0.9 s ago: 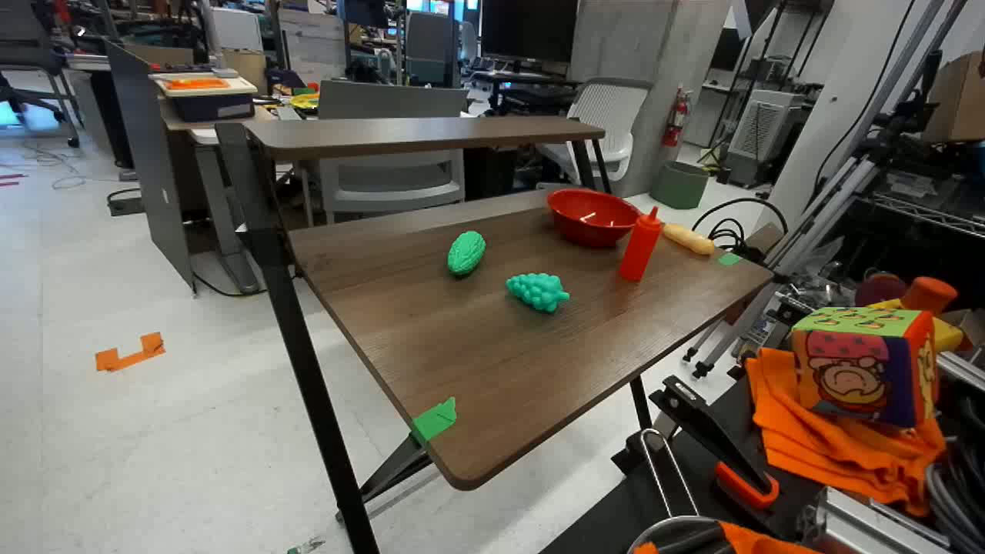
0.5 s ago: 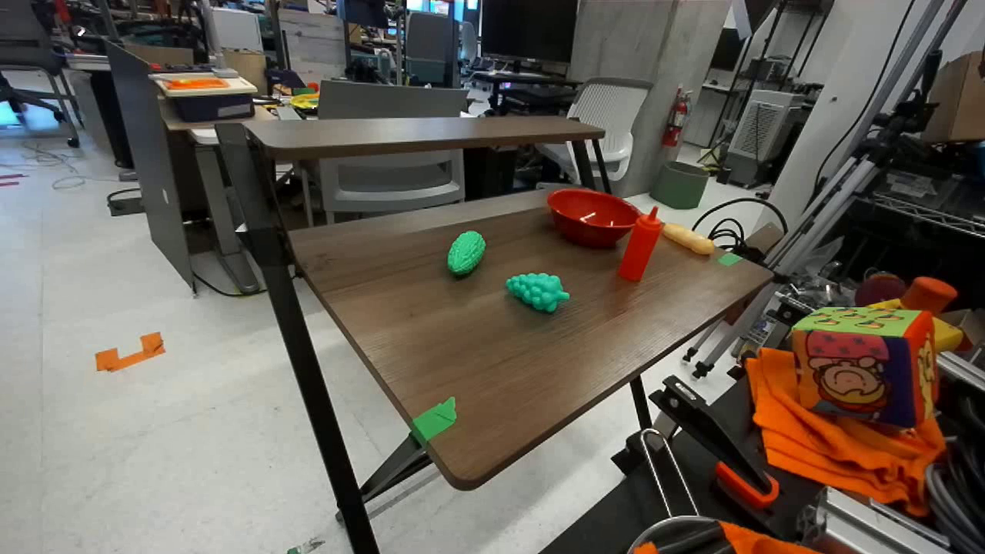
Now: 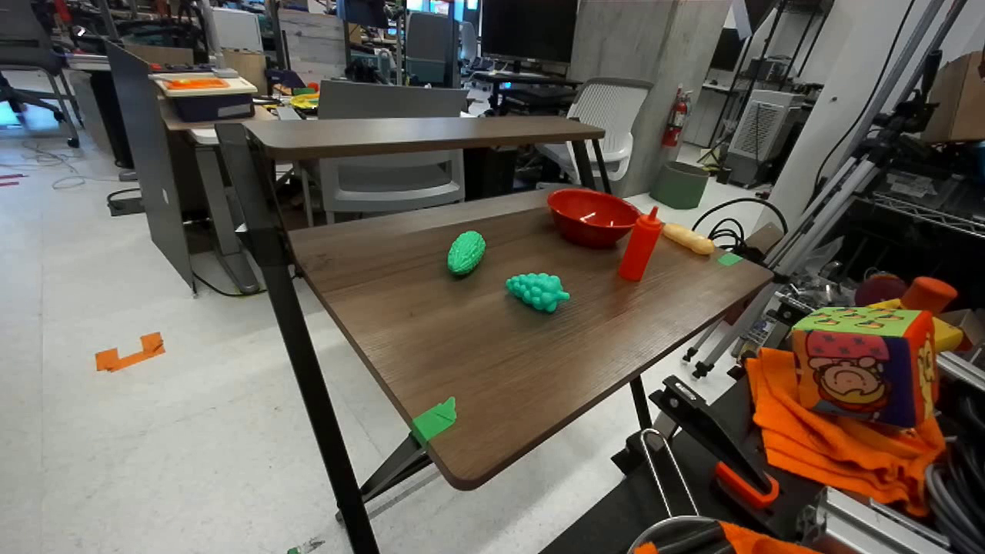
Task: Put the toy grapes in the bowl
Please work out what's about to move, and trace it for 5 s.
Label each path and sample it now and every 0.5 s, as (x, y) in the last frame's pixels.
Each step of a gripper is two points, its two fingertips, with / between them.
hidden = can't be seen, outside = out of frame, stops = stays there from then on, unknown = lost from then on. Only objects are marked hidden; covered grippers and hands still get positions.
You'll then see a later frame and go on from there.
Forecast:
teal toy grapes: (537, 291) (537, 291) (537, 291) (537, 291) (537, 291) (537, 291) (537, 291) (536, 290) (534, 277) (570, 200) (606, 133)
gripper: outside outside outside (713, 97)/(654, 108) (647, 159)/(580, 184) (603, 219)/(531, 241) (590, 265)/(521, 287) (564, 295)/(513, 313) (558, 294)/(524, 308) (570, 199)/(531, 211) (629, 144)/(592, 151)

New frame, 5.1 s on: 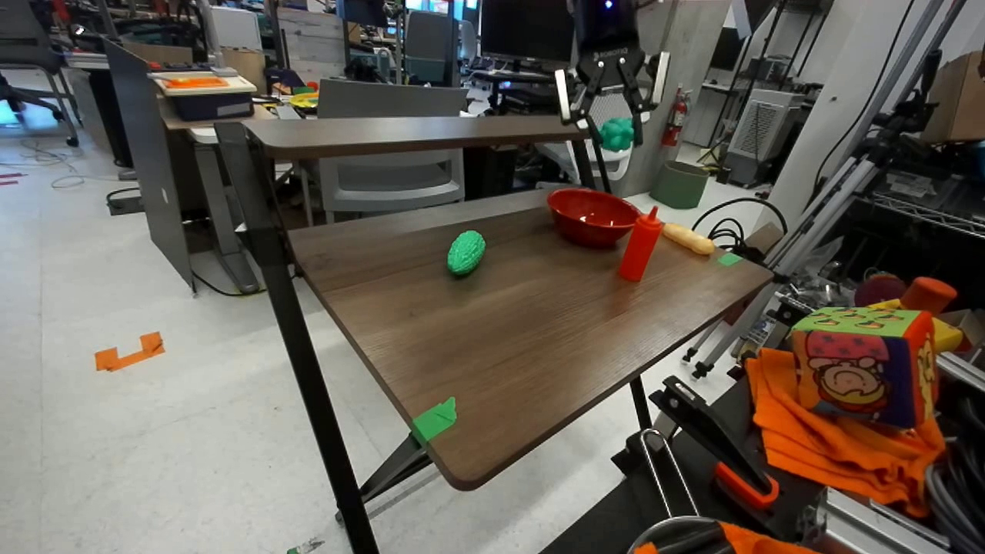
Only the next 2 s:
teal toy grapes: (617, 134) (612, 168) (609, 197) (619, 208) (600, 214)
gripper: (638, 148)/(602, 154) (629, 180)/(598, 186) (627, 208)/(598, 216) (645, 215)/(616, 225) (653, 200)/(599, 219)

